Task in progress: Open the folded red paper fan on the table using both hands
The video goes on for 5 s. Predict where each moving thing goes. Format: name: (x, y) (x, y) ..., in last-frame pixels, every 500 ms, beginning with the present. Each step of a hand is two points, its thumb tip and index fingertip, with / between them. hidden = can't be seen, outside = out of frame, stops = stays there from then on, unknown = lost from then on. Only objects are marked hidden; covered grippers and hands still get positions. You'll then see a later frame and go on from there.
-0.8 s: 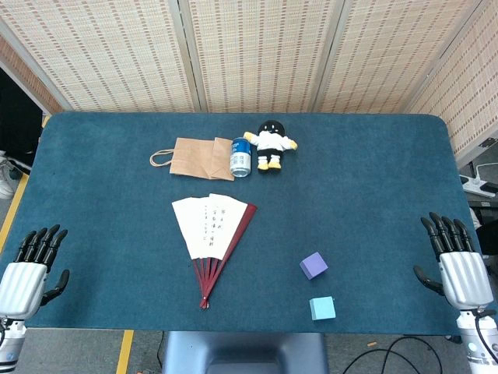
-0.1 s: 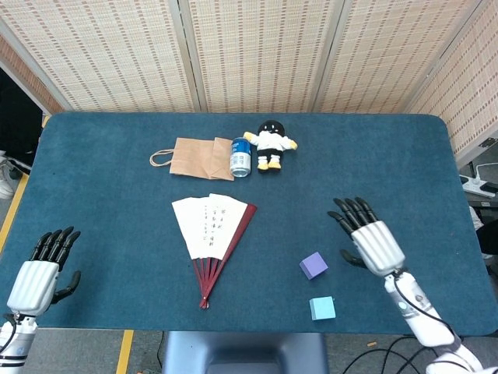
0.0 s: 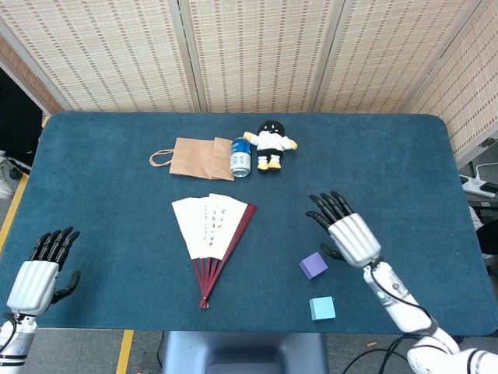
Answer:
red and white paper fan: (213, 238) (213, 238) (213, 238) (213, 238) (210, 235) (215, 228) (198, 221) (170, 222) (160, 224) (163, 219) (168, 211)
left robot hand: (78, 272)/(79, 232) (75, 272)/(75, 231) (73, 271)/(73, 231) (71, 271)/(71, 231) (69, 270)/(68, 231) (76, 266)/(79, 236) (120, 262)/(118, 227) (149, 246)/(144, 220) (157, 242)/(155, 211) (138, 232)/(134, 210) (118, 222)/(115, 208)
right robot hand: (321, 245)/(305, 213) (274, 243)/(258, 223) (242, 252)/(228, 235) (230, 254)/(217, 239) (226, 249)/(213, 234) (222, 237)/(214, 220) (205, 216)/(201, 207) (177, 215)/(174, 206) (167, 219)/(165, 210) (173, 213)/(171, 204) (182, 210)/(180, 200)

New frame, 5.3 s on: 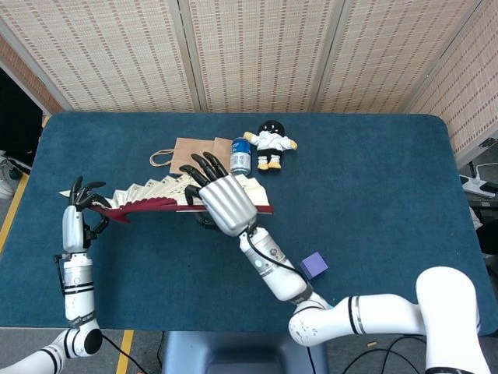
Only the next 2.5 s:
red and white paper fan: (175, 197) (180, 215) (192, 233) (205, 238) (220, 241) (219, 245)
left robot hand: (104, 216)/(110, 206) (103, 219)/(104, 204) (111, 237)/(101, 203) (113, 256)/(107, 216) (95, 258)/(92, 220) (83, 256)/(72, 215)
right robot hand: (196, 214)/(191, 204) (218, 240)/(207, 228) (231, 261)/(214, 246) (236, 270)/(210, 247) (266, 272)/(242, 244) (296, 269)/(273, 240)

